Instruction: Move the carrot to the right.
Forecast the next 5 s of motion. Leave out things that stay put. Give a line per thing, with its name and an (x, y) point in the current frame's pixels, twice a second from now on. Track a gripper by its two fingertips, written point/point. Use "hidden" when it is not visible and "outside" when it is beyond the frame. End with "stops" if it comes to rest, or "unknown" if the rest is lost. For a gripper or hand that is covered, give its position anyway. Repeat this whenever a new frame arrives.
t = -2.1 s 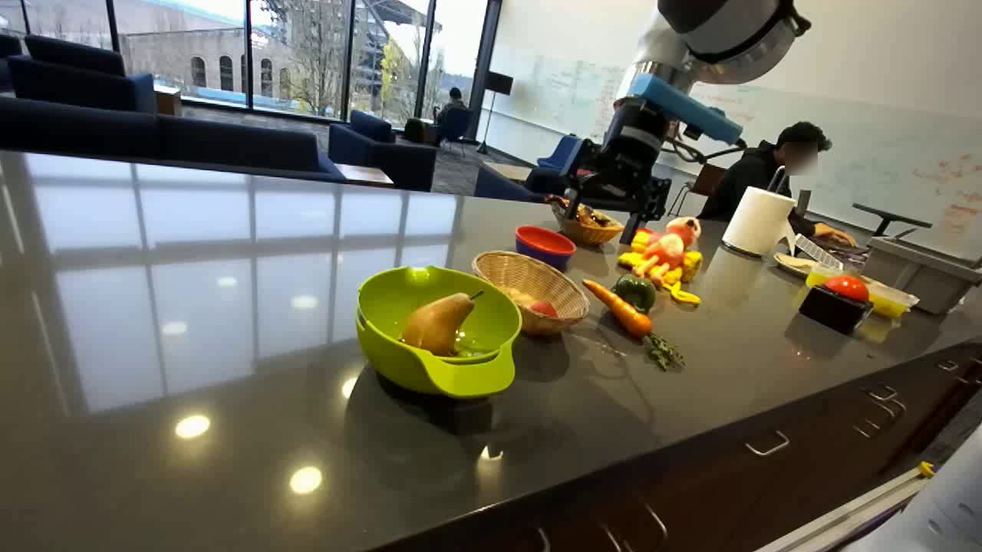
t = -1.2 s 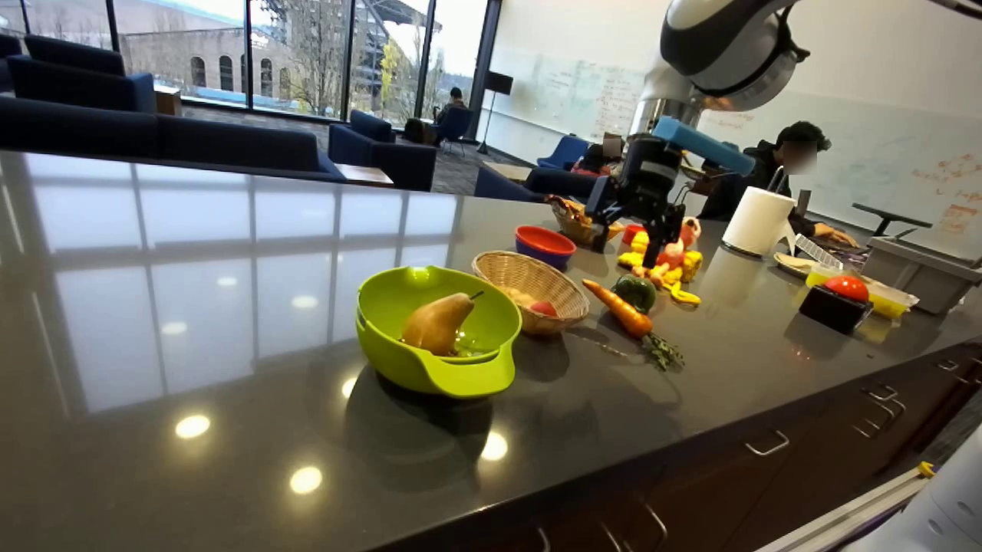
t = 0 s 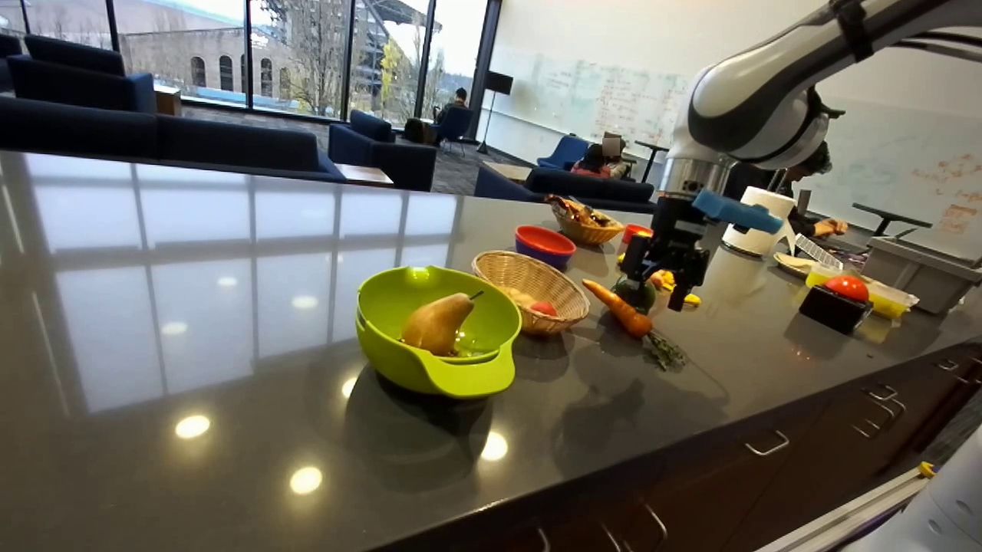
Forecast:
orange carrot with green leaves: (629, 319) (629, 319) (629, 319) (629, 319) (630, 318) (642, 303) (658, 282) (674, 262) (700, 264) (708, 264) (682, 266)
gripper: (672, 310)/(634, 306) (672, 329)/(633, 326) (671, 333)/(633, 334) (659, 328)/(624, 330) (645, 334)/(627, 335) (636, 326)/(618, 326) (663, 310)/(645, 311) (694, 279)/(674, 280) (724, 279)/(702, 280) (743, 279)/(717, 279) (687, 281)/(661, 275)

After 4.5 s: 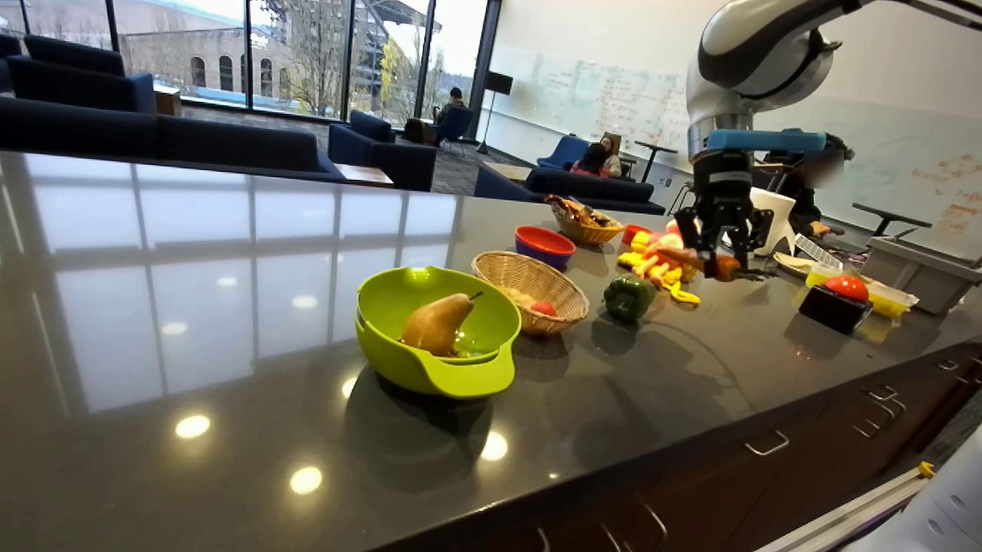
orange carrot with green leaves: (709, 264) (680, 266) (651, 268) (655, 266) (675, 270) (690, 274) (705, 279) (707, 279) (705, 280) (701, 286) (697, 298)
gripper: (740, 279)/(714, 279) (684, 282)/(658, 275) (662, 278)/(640, 268) (667, 274)/(650, 263) (683, 280)/(671, 270) (689, 286)/(685, 278) (682, 284)/(686, 279) (682, 283)/(688, 278) (681, 284)/(687, 279) (678, 289)/(683, 284) (675, 305)/(680, 299)

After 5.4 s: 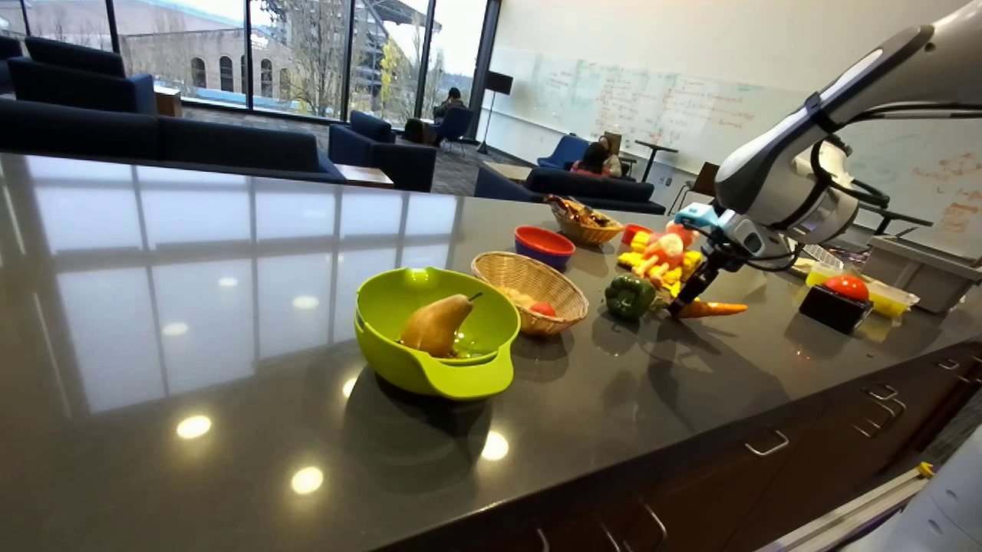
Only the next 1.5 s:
gripper: (672, 313)/(677, 305) (670, 288)/(674, 269) (670, 252)/(661, 229) (679, 243)/(649, 215)

